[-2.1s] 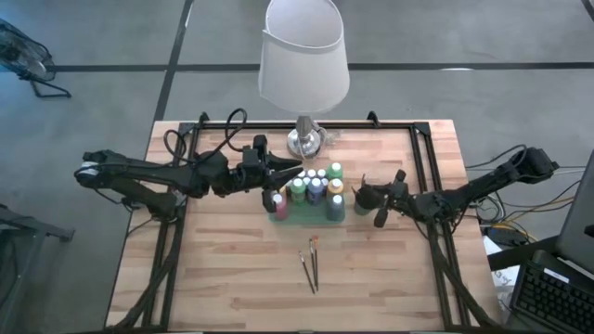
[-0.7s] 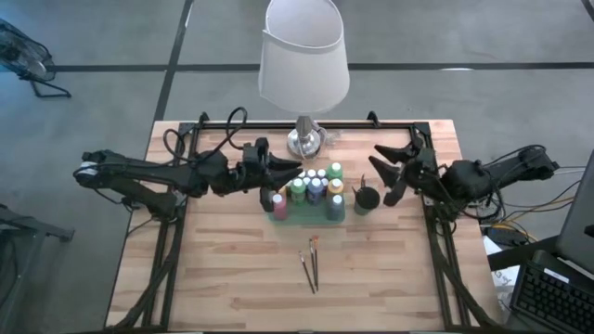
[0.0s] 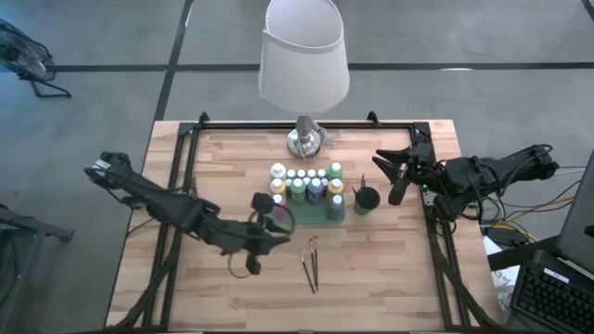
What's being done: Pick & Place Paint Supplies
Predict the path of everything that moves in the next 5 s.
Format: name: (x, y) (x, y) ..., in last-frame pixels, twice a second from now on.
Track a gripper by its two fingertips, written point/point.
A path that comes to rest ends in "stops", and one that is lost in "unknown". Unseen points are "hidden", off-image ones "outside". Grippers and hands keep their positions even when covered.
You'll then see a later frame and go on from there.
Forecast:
short black paintbrush: (307, 273) (307, 273) (307, 273) (307, 273) (307, 273) (307, 273) (307, 273) (306, 273) (307, 271) (309, 268) (315, 253)
robot's left gripper: (292, 232)/(290, 239) (299, 245)/(295, 249) (300, 244)/(297, 247) (301, 249)/(297, 252) (300, 250)/(296, 253) (301, 249)/(297, 253) (299, 252)/(295, 255) (298, 253)/(294, 256) (295, 254)/(294, 254) (295, 252)/(295, 252) (303, 237)/(302, 237)

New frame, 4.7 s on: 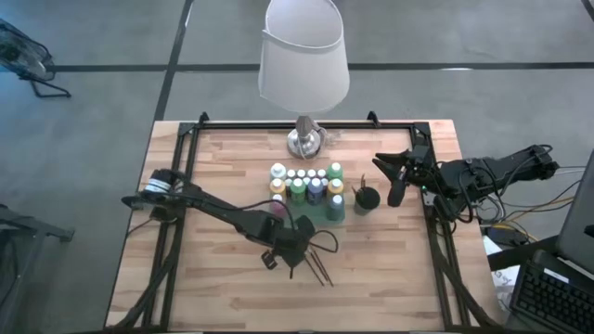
short black paintbrush: (311, 267) (318, 243) (338, 211) (357, 206) (373, 207) (377, 210) (377, 210) (380, 205) (383, 200) (387, 186) (377, 180)
robot's left gripper: (299, 249)/(299, 249) (306, 224)/(306, 224) (325, 191)/(325, 191) (344, 178)/(344, 178) (362, 181)/(362, 181) (367, 185)/(367, 185) (371, 180)/(371, 180) (371, 178)/(371, 178) (372, 183)/(371, 183) (357, 186)/(355, 193) (324, 164)/(324, 169)
robot's right gripper: (373, 160)/(375, 156) (374, 159)/(376, 155) (375, 172)/(375, 165) (380, 190)/(377, 182) (381, 195)/(377, 186) (376, 197)/(373, 189) (373, 198)/(371, 190) (371, 190)/(371, 188) (373, 189)/(373, 189) (383, 173)/(383, 173) (374, 169)/(374, 169)

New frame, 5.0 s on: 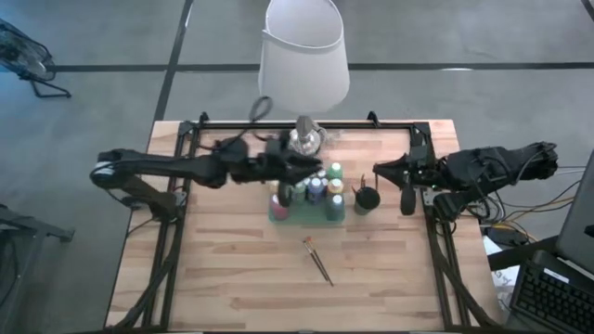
short black paintbrush: (377, 180) (369, 182) (368, 185) (366, 187) stops
robot's left gripper: (324, 164)/(324, 169) (286, 145)/(287, 150) (285, 144)/(287, 149) (285, 143)/(287, 148) (283, 139)/(285, 143) (283, 139)/(285, 143) (284, 142)/(286, 146) (285, 145)/(287, 150) stops
robot's right gripper: (374, 169)/(374, 169) (372, 169)/(372, 169) (371, 176)/(371, 176) (366, 188)/(366, 187) (367, 191)/(367, 191) (367, 192)/(367, 192) (366, 195)/(368, 187) (372, 182)/(375, 174) (360, 189)/(361, 185) (343, 205)/(343, 205) (322, 228)/(322, 227)

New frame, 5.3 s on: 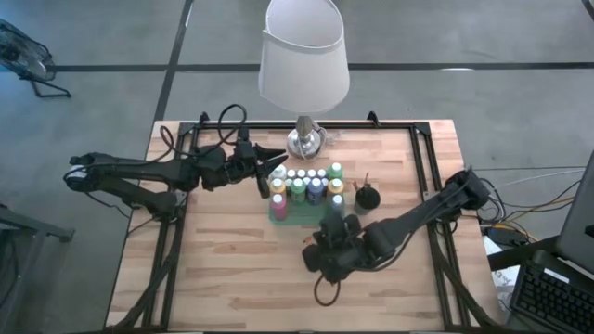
robot's right gripper: (314, 235)/(314, 234) (305, 242)/(312, 238) (302, 242)/(314, 238) (304, 239)/(317, 235) stops

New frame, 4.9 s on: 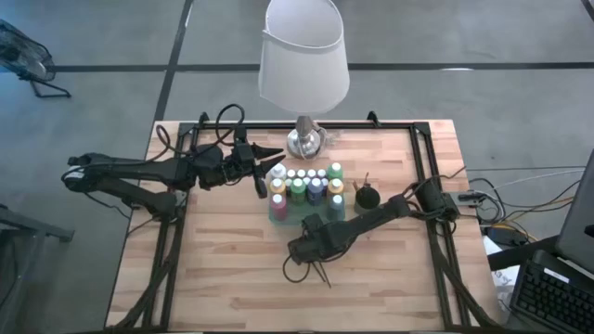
orange-tipped paintbrush: (319, 263) (319, 263) (324, 264) (330, 261) hidden hidden hidden hidden (368, 189) (369, 192) (370, 197)
robot's right gripper: (306, 241)/(314, 238) (310, 242)/(310, 242) (310, 241)/(310, 241) (323, 234)/(323, 234) (365, 205)/(365, 205) (372, 167)/(372, 167) (364, 147)/(364, 147) (368, 157)/(368, 157) (364, 172)/(364, 172) (362, 186)/(362, 186) (362, 189)/(362, 188)

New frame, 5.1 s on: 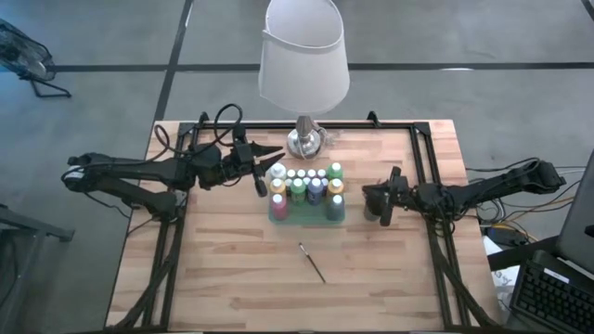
robot's left gripper: (282, 147)/(285, 152) (283, 148)/(285, 153) (285, 158)/(286, 164) (281, 164)/(282, 169) (277, 158)/(278, 163) (272, 150)/(274, 155) (269, 151)/(270, 156) (269, 152)/(270, 157) (270, 153)/(271, 159) (273, 154)/(274, 160) (271, 149)/(273, 155)
robot's right gripper: (362, 189)/(362, 188) (360, 184)/(362, 174) (364, 170)/(367, 162) (334, 199)/(336, 193) (310, 231)/(310, 229) (299, 236)/(299, 236) (298, 251)/(298, 251) (292, 256)/(298, 251) (289, 254)/(300, 248) (291, 250)/(300, 244) (292, 248)/(301, 243)

